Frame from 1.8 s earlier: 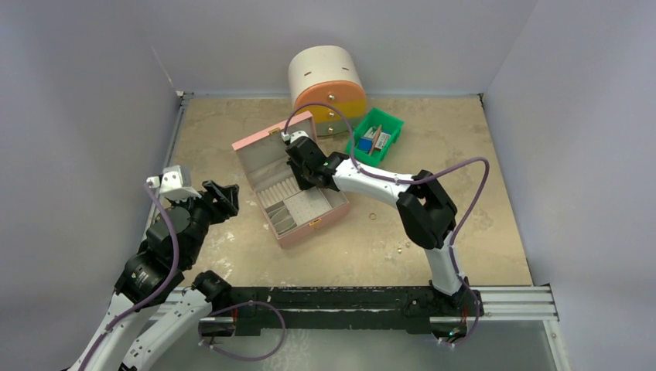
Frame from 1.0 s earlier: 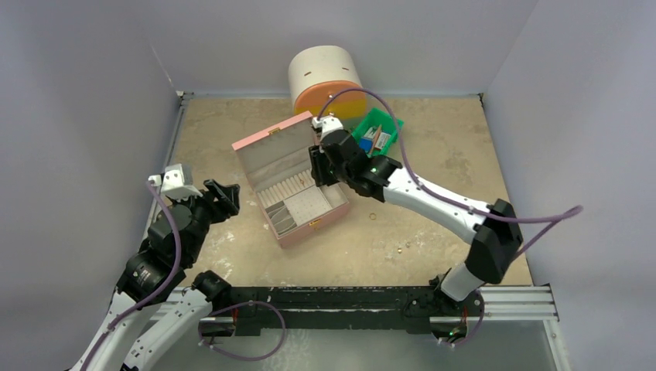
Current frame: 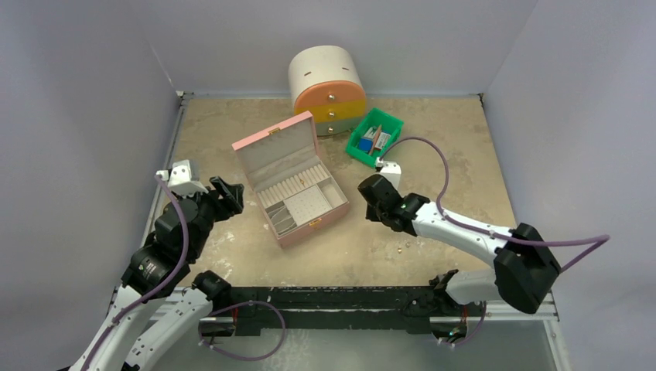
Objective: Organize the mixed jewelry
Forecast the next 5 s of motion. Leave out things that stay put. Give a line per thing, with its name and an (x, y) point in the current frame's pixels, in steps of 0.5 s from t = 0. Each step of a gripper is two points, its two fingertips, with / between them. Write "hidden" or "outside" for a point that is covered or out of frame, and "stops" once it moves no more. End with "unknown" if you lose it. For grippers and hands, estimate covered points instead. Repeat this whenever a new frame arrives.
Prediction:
robot's left gripper: (219, 189)/(240, 184) (219, 189)/(240, 185) (219, 189)/(240, 185) (219, 189)/(240, 185) (218, 189)/(240, 185) (218, 189)/(240, 185) (218, 189)/(239, 185) (222, 189)/(243, 185) (245, 187)/(266, 188) (286, 215)/(299, 220) (301, 232)/(309, 235)
robot's right gripper: (370, 209)/(376, 209) (371, 207)/(376, 209) (371, 208)/(375, 210) (370, 208)/(374, 210) (370, 210)/(372, 211) (371, 211)/(371, 211) (368, 213)/(368, 213) (351, 211)/(351, 211) (325, 224)/(325, 224) (314, 245)/(314, 245) (313, 253)/(313, 253)

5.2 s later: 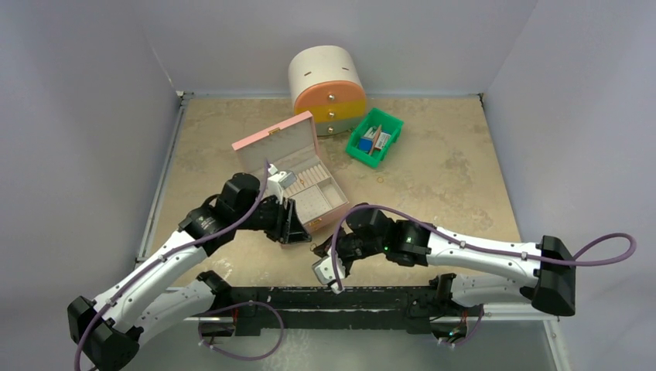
small gold ring: (312, 247) (312, 246) (313, 245) (313, 244) (312, 241) (310, 225) (305, 209) (299, 206) (294, 206) stops
robot's left gripper: (304, 235)/(311, 238) (308, 238)/(314, 241) (309, 239)/(314, 241) (311, 240)/(313, 241) (313, 239)/(313, 240) (306, 224)/(307, 224) (304, 205)/(304, 205) (295, 201)/(295, 202) (290, 202)/(291, 202) stops
robot's right gripper: (313, 252)/(313, 252) (314, 251)/(314, 251) (313, 248)/(313, 248) (311, 248)/(311, 248) (312, 248)/(311, 247) (319, 240)/(319, 231) (312, 223)/(317, 211) (302, 220)/(304, 209) (295, 215)/(295, 207) (293, 207)/(293, 203) (292, 205)/(292, 205)

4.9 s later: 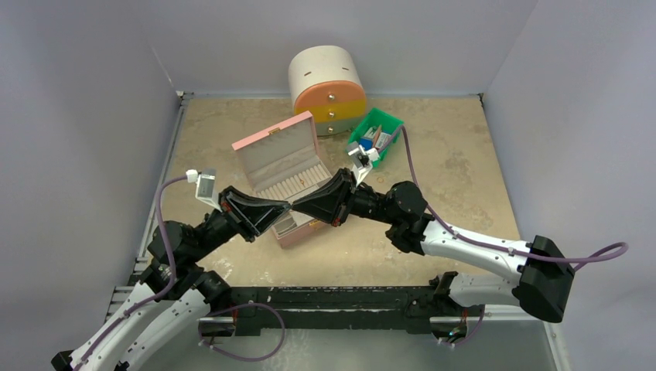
small gold ring: (292, 206) (290, 205) (288, 204) (288, 203) (288, 200) (288, 192) hidden hidden hidden hidden hidden
robot's left gripper: (289, 202)/(289, 203) (288, 201)/(288, 202) (287, 200)/(287, 200) (286, 199)/(286, 199) (285, 197)/(285, 198) (238, 183)/(250, 185) (223, 189)/(242, 188) stops
robot's right gripper: (292, 205)/(292, 205) (292, 206)/(292, 202) (289, 206)/(289, 202) (289, 204)/(289, 203) (288, 204)/(288, 204) (294, 184)/(294, 184) (303, 177)/(303, 177) (300, 180)/(300, 180) (298, 186)/(298, 186) stops

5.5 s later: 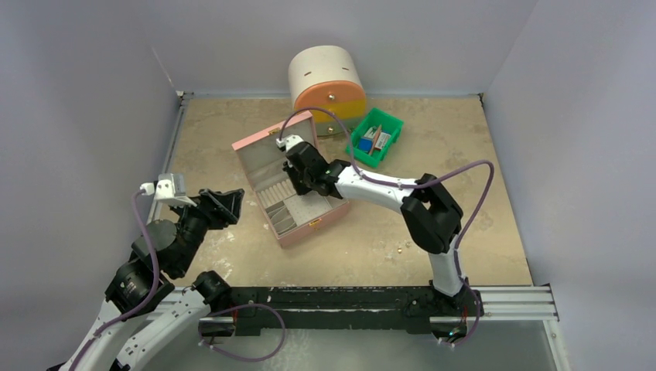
robot's left gripper: (221, 191)/(241, 189) (221, 190)/(242, 188) (222, 190)/(243, 187) (222, 189)/(244, 186) (223, 188)/(244, 185) (223, 188)/(245, 185) (223, 188)/(245, 185) (223, 187)/(245, 184) (224, 187)/(246, 185) (225, 187)/(247, 185) (244, 189)/(265, 189)
robot's right gripper: (296, 185)/(298, 183) (312, 171)/(321, 167) (370, 173)/(380, 170) (379, 177)/(387, 176) (375, 173)/(379, 173) (376, 176)/(379, 176) (376, 178)/(378, 177) (376, 179)/(376, 179) (375, 184)/(375, 184) (355, 182)/(355, 182) (319, 215)/(319, 215)

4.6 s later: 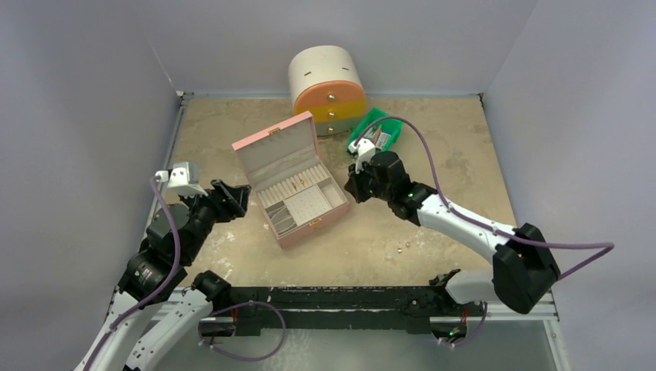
small gold ring: hidden hidden (304, 240) (301, 239) (298, 239) (298, 238) (298, 237) (292, 223) (286, 206) (292, 203) (295, 205)
robot's left gripper: (227, 187)/(248, 185) (250, 188)/(270, 190) (281, 210)/(296, 216) (291, 226)/(300, 231) (295, 231)/(299, 234) (298, 234)/(300, 236) (299, 235)/(300, 236) (292, 225)/(293, 225) (283, 203)/(284, 204) (290, 201)/(290, 201) (293, 203)/(293, 204)
robot's right gripper: (346, 186)/(346, 186) (313, 223)/(313, 223) (306, 243)/(306, 243) (299, 244)/(299, 244) (299, 245)/(299, 245) (299, 242)/(299, 242) (299, 243)/(299, 242) (310, 240)/(308, 233) (315, 213)/(317, 205) (300, 222)/(300, 212) (299, 216)/(298, 207)

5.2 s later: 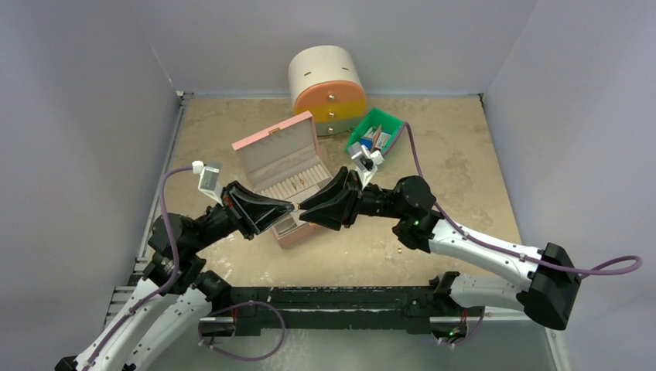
small gold ring: (296, 206) (296, 207) (296, 206) (297, 192) (297, 178) hidden hidden hidden hidden hidden hidden
robot's left gripper: (293, 203)/(293, 204) (293, 204)/(293, 205) (293, 205)/(294, 205) (292, 203)/(293, 205) (254, 191)/(271, 195) (234, 192)/(255, 190) stops
robot's right gripper: (300, 215)/(299, 206) (300, 210)/(299, 204) (298, 208)/(298, 205) (297, 206)/(297, 206) (299, 175)/(299, 175) (297, 177)/(297, 177) (290, 182)/(290, 182) (288, 186)/(288, 186) stops

